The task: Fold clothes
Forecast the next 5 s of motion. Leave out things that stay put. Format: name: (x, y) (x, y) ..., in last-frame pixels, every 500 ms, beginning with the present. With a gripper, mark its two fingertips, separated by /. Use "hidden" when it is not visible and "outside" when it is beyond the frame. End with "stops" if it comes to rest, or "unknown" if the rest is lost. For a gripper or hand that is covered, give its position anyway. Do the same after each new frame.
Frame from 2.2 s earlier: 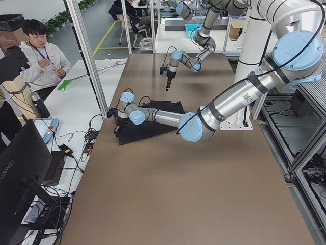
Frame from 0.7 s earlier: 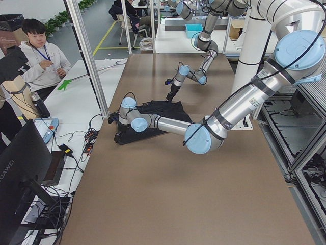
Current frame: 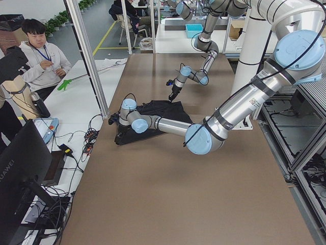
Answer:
black T-shirt: (153, 120) (154, 120) (156, 119) (159, 119) (162, 119) stops
left gripper: (118, 144)/(117, 142) (119, 144)/(117, 142) (119, 143)/(118, 142) (120, 143)/(119, 142) (121, 142)/(119, 141) (121, 142)/(120, 141) (122, 142)/(121, 141) (123, 142)/(122, 141) (123, 143)/(122, 142) stops
right gripper: (170, 101)/(171, 102) (172, 99)/(174, 100) (175, 99)/(177, 100) (179, 101)/(181, 102) (182, 103)/(184, 103) (185, 104)/(188, 104) (187, 105)/(191, 106) (189, 106)/(194, 107) (191, 107)/(196, 108) (193, 108)/(195, 108) (193, 106)/(195, 106)

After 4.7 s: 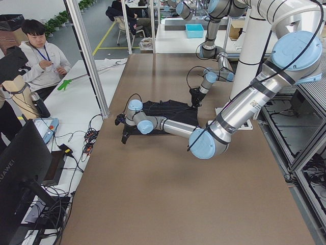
right gripper: (194, 108)/(195, 108) (193, 105)/(195, 105) (193, 103)/(195, 104) (194, 102)/(197, 103) (192, 102)/(196, 104) (186, 104)/(190, 105) (180, 105)/(185, 106) (175, 104)/(179, 105) (170, 102)/(174, 102) (166, 100)/(169, 100) (162, 102)/(165, 102)

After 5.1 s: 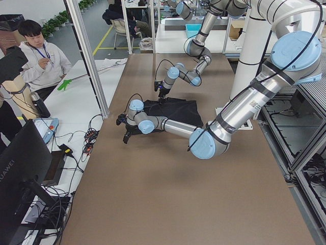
left gripper: (126, 143)/(125, 143) (126, 143)/(125, 143) (126, 143)/(125, 143) (126, 143)/(125, 142) (126, 141)/(124, 139) (143, 136)/(141, 134) (161, 132)/(159, 129) (175, 131)/(174, 128) (190, 130)/(188, 127) (204, 130)/(202, 126) (204, 129)/(203, 125)
right gripper: (159, 104)/(162, 104) (156, 103)/(158, 103) (152, 103)/(155, 103) (149, 102)/(151, 101) (146, 97)/(149, 96) (153, 95)/(155, 94) (160, 93)/(162, 92) stops

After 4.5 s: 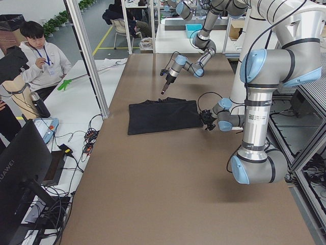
left gripper: (206, 130)/(204, 126) (204, 128)/(203, 125) (203, 127)/(202, 125) stops
right gripper: (161, 94)/(163, 94) (161, 94)/(163, 94) (161, 94)/(163, 94) (162, 94)/(163, 94) (165, 96)/(167, 96) (170, 98)/(172, 98) (181, 100)/(183, 100) (184, 101)/(186, 102) (186, 102)/(188, 103) stops

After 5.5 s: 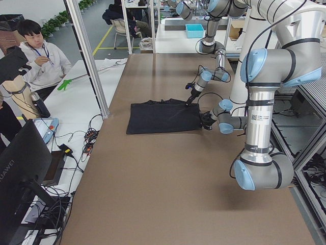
black T-shirt: (164, 117) (164, 117) (164, 117) (165, 117) (170, 114) (168, 114) (163, 116) (161, 116) stops
left gripper: (201, 126)/(201, 125) (201, 126)/(201, 125) (201, 125)/(201, 124) (201, 123)/(201, 122) (203, 108)/(202, 107) (190, 105)/(190, 104) (172, 105)/(171, 104) (161, 111)/(160, 110) (152, 118)/(151, 117) stops
right gripper: (185, 105)/(188, 106) (186, 106)/(187, 107) (187, 103)/(189, 104) (189, 100)/(190, 100) (194, 92)/(196, 92) (187, 89)/(189, 90) (175, 89)/(176, 90) (166, 94)/(168, 94) (158, 99)/(160, 100) (160, 99)/(162, 100) (163, 98)/(165, 99)

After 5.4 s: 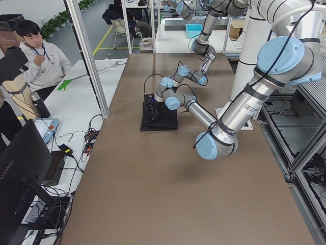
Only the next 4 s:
right gripper: (166, 97)/(168, 99) (165, 98)/(167, 99) (165, 98)/(167, 99) (164, 98)/(166, 99) (164, 99)/(166, 100) (164, 99)/(166, 100) (154, 97)/(156, 98) (144, 96)/(146, 98) (138, 97)/(140, 98)

